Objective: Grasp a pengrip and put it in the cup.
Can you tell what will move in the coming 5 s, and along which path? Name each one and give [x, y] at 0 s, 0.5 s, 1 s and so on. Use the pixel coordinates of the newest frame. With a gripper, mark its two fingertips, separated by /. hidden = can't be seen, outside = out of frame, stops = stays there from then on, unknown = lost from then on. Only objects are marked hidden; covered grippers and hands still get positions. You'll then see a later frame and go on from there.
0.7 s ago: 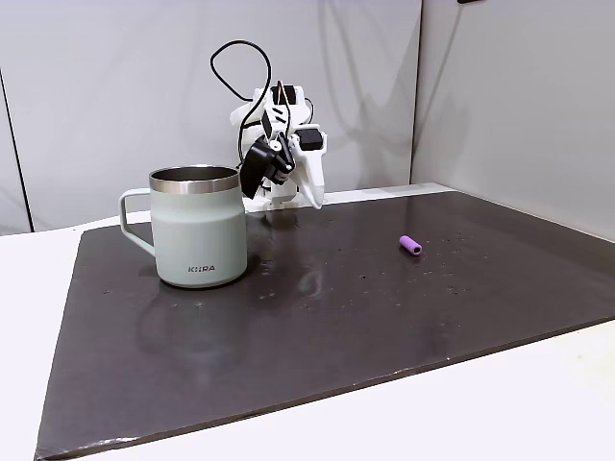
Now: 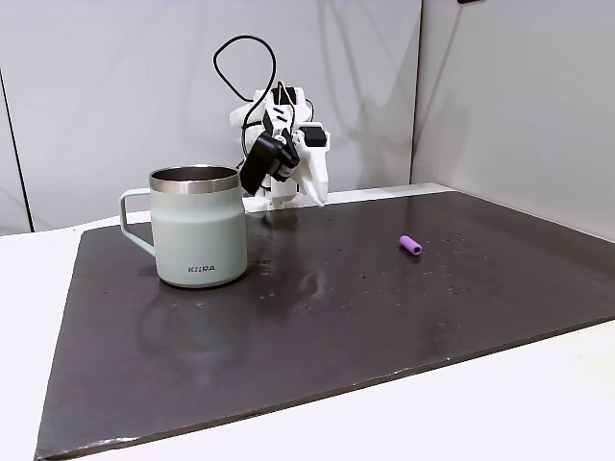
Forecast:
purple pen grip: [410, 245] [410, 245] [410, 245] [410, 245] [410, 245] [410, 245] [410, 245] [391, 220] [332, 164] [278, 137] [238, 136]
white robot gripper: [321, 206]/[324, 205] [337, 209]/[340, 207] [353, 212]/[356, 210] [364, 230]/[368, 228] [378, 237]/[397, 231] [393, 245]/[430, 237] [401, 251]/[424, 246] [385, 226]/[395, 222] [327, 168]/[337, 166] [272, 140]/[282, 139] [232, 139]/[242, 139]

